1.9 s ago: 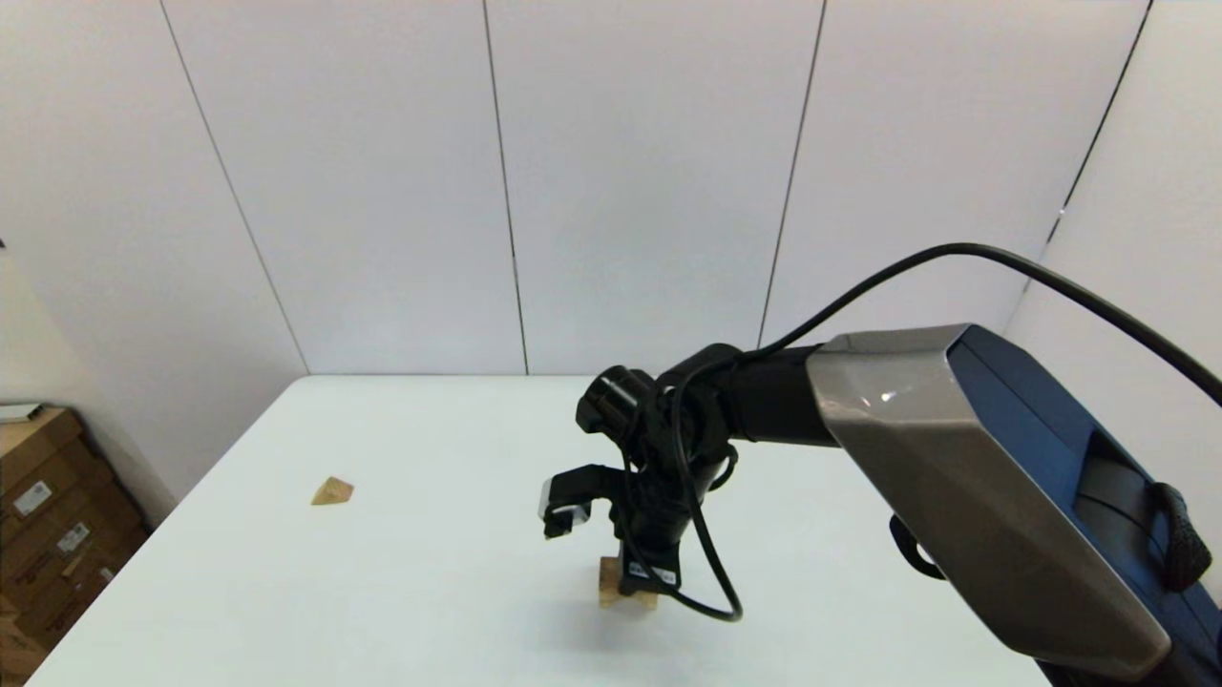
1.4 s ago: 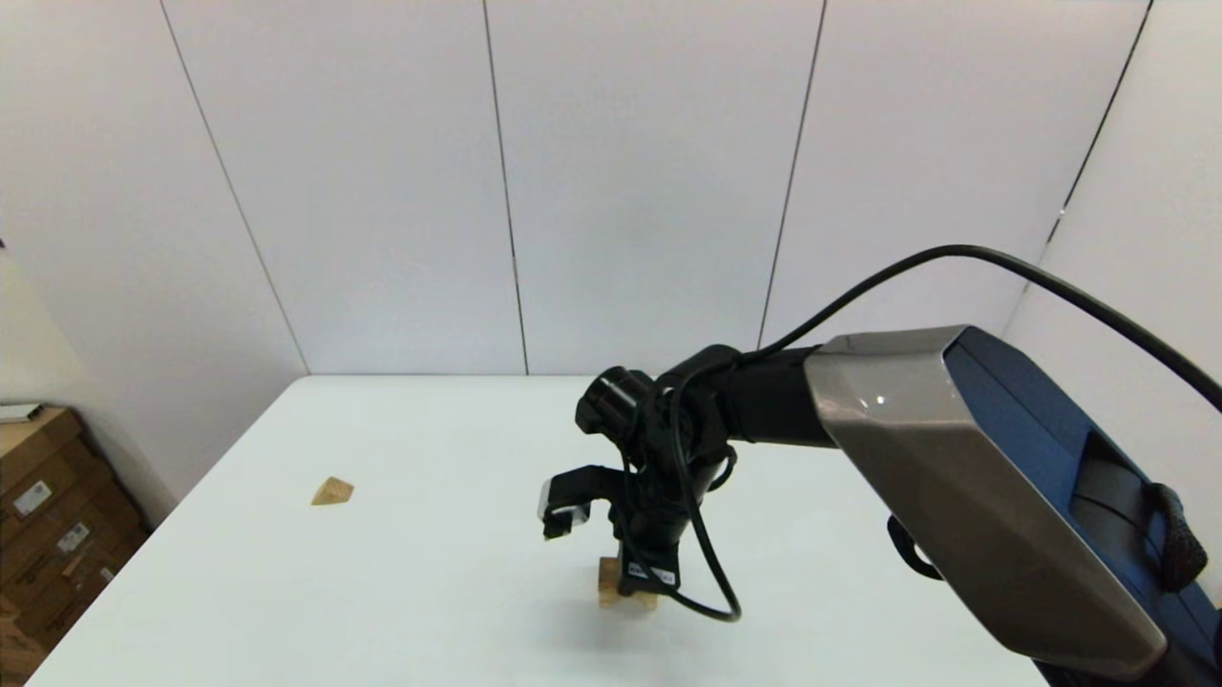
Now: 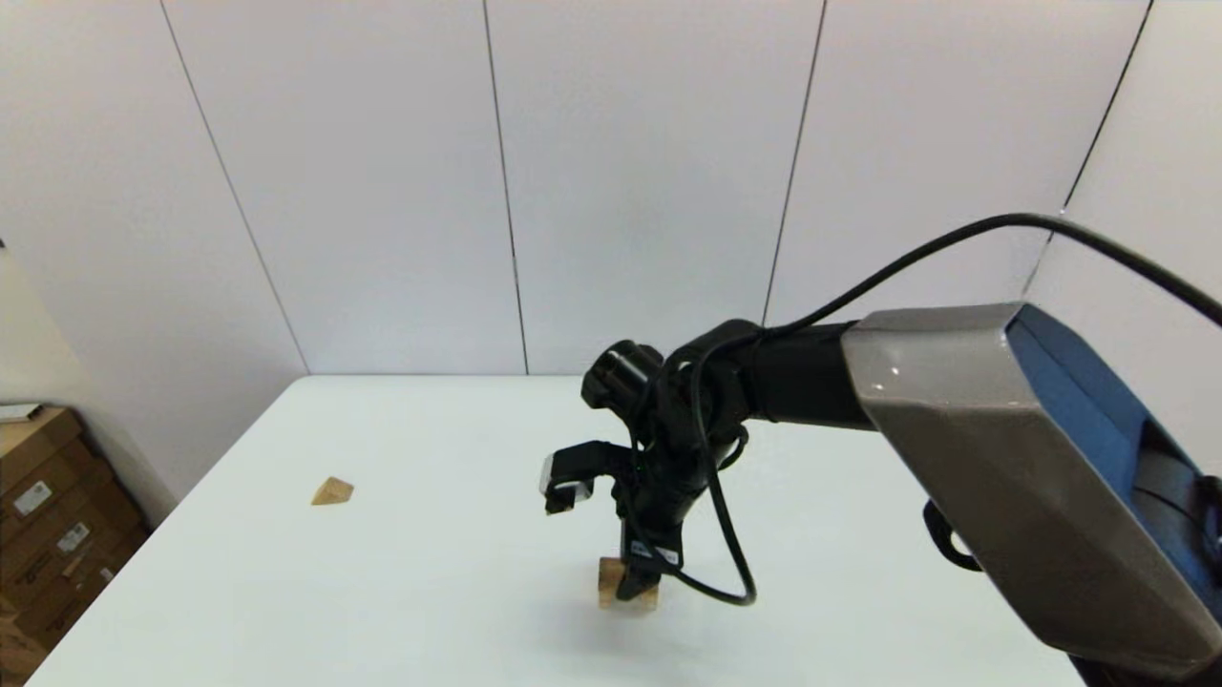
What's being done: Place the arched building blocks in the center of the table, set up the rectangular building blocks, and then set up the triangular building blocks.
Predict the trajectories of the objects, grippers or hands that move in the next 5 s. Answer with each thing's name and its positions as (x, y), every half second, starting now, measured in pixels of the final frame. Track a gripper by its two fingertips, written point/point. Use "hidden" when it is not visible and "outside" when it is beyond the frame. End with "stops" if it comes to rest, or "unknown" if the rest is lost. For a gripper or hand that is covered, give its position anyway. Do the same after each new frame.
robot's right gripper: (628, 588)/(630, 517) (695, 520)/(704, 422) (977, 609)/(979, 454) outside outside outside outside outside outside outside outside

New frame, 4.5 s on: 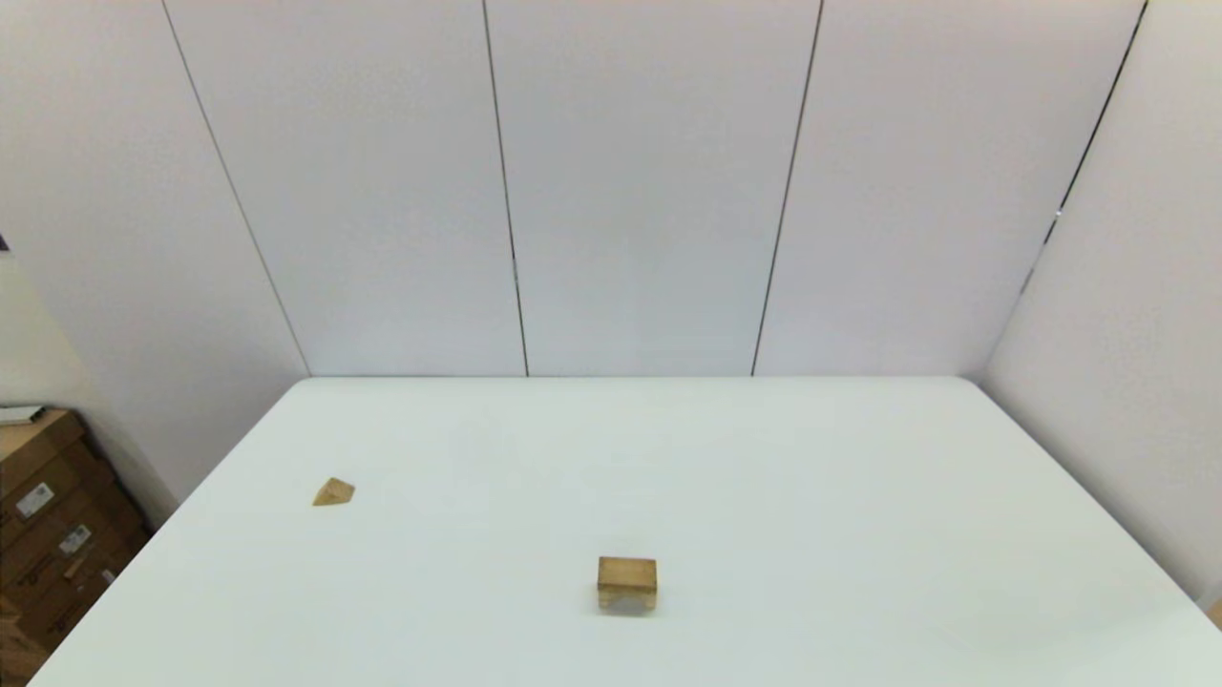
robot's left gripper: outside outside outside outside outside outside/(101, 531) (84, 440)/(209, 407) (158, 471)/(252, 419) (203, 506)/(278, 443) (242, 524)/(303, 456) (277, 507)/(316, 437)

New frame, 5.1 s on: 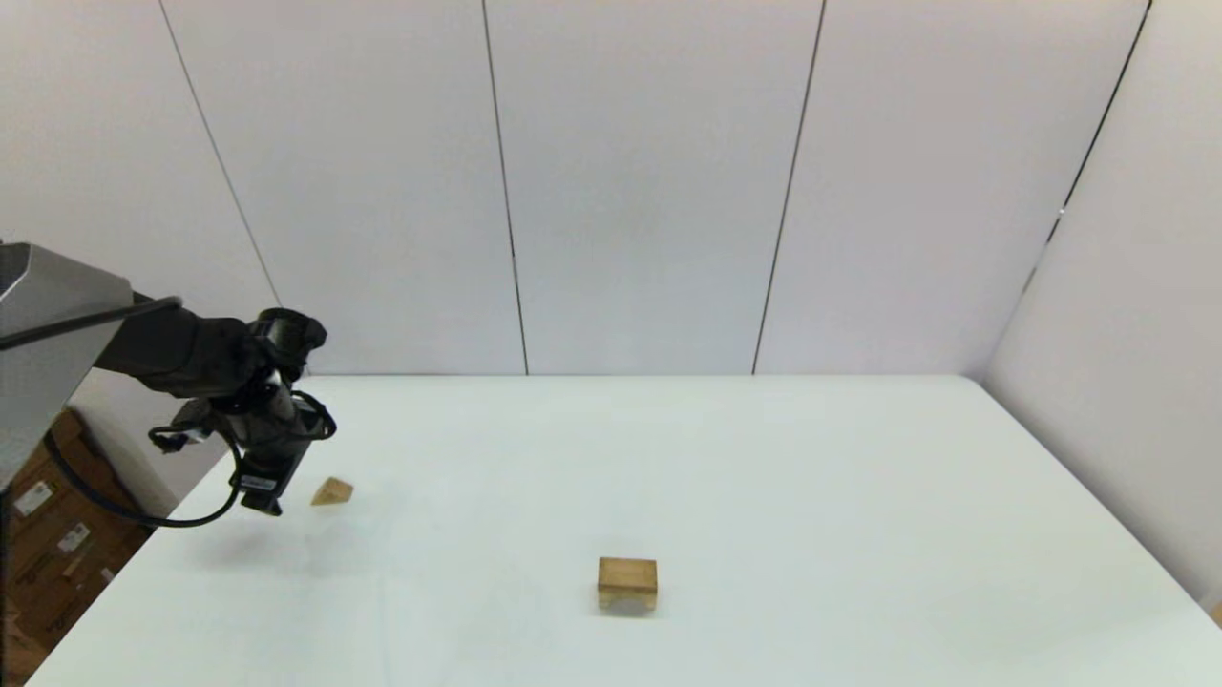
triangular wooden block: (334, 492) (334, 492) (334, 492) (334, 492) (334, 492) (334, 492) (334, 492) (332, 494) (330, 497) (327, 499) (342, 468)
robot's left gripper: (281, 512)/(318, 442) (298, 527)/(334, 460) (300, 538)/(335, 473) (301, 535)/(336, 471) (307, 537)/(342, 473) (303, 534)/(337, 471) (302, 534)/(336, 472) (303, 533)/(337, 470) (314, 515)/(330, 486) (320, 505)/(326, 493) (306, 474)/(315, 462)

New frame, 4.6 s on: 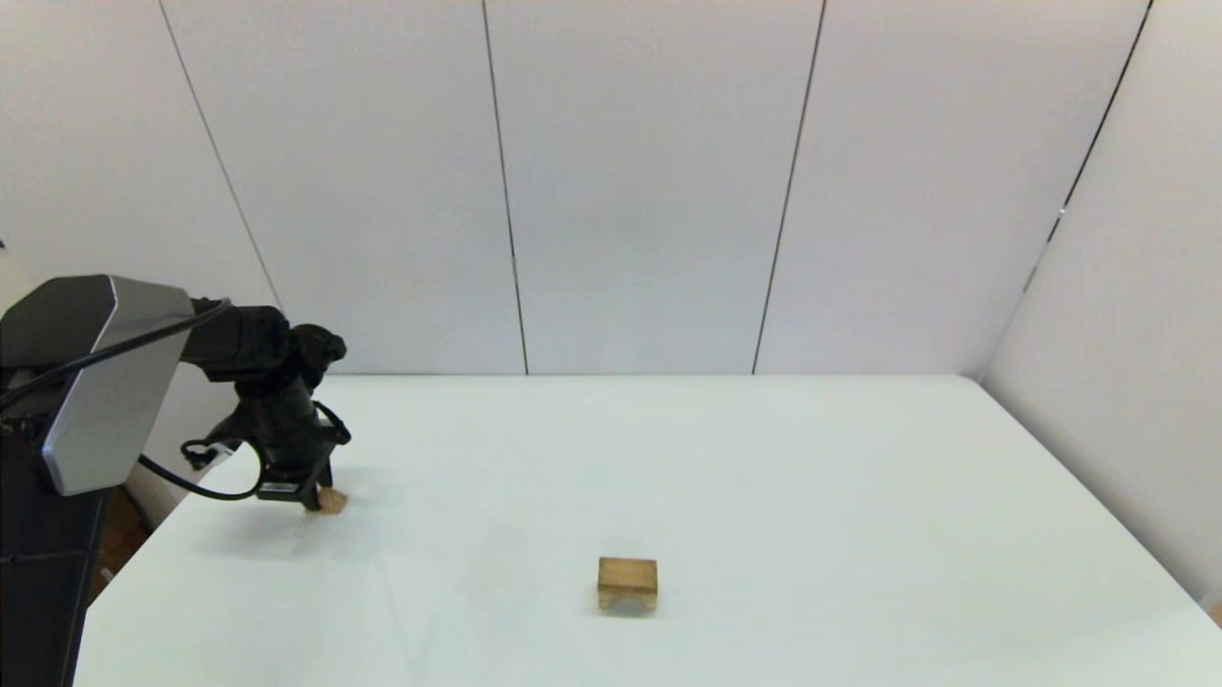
triangular wooden block: (327, 500) (346, 459) (368, 441) (387, 455) (410, 475) (465, 499) (531, 513) (597, 526) (611, 544) (620, 558) (620, 563)
robot's left gripper: (319, 505)/(325, 493) (311, 461)/(320, 448) (362, 442)/(377, 432) (368, 453)/(385, 448) (401, 468)/(416, 474) (453, 491)/(459, 506) (527, 498)/(529, 515) (597, 517)/(599, 535) (607, 535)/(608, 553) (618, 553)/(617, 571) (622, 554)/(621, 571)

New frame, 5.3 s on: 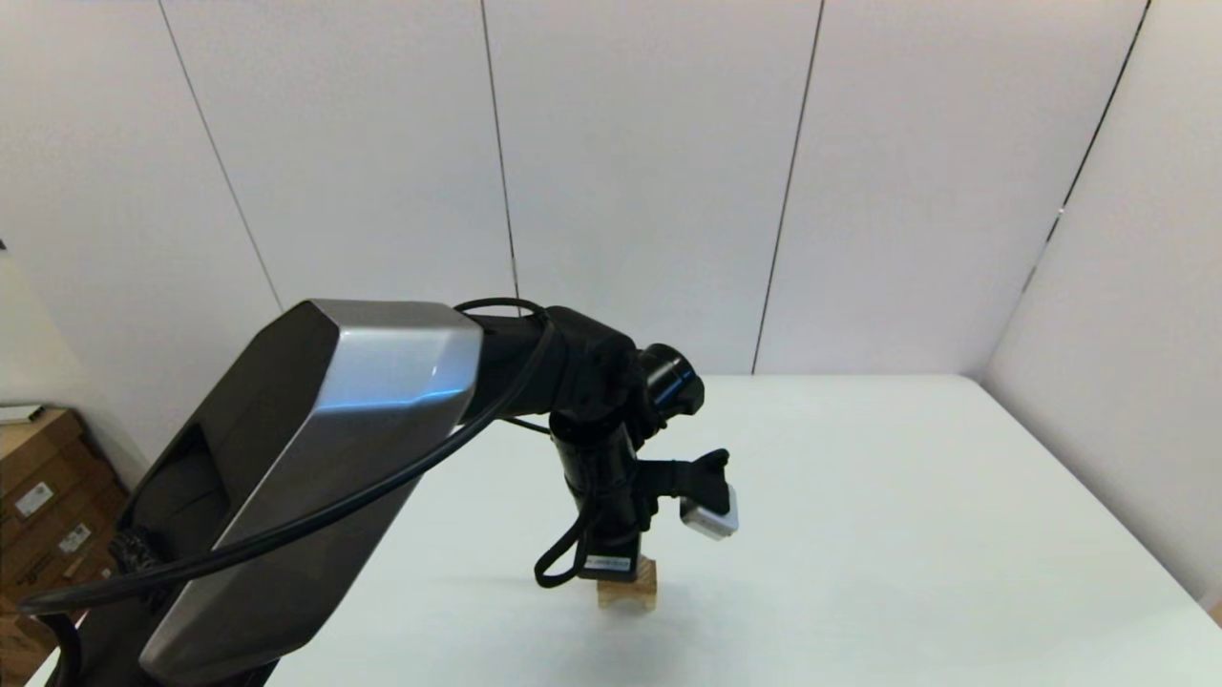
robot's left gripper: (623, 554)/(622, 572) (623, 559)/(621, 576) (626, 555)/(624, 572) (625, 554)/(624, 571) (625, 553)/(623, 570) (625, 541)/(621, 587) (607, 476)/(613, 547) (426, 287)/(481, 352) outside/(26, 325) outside outside

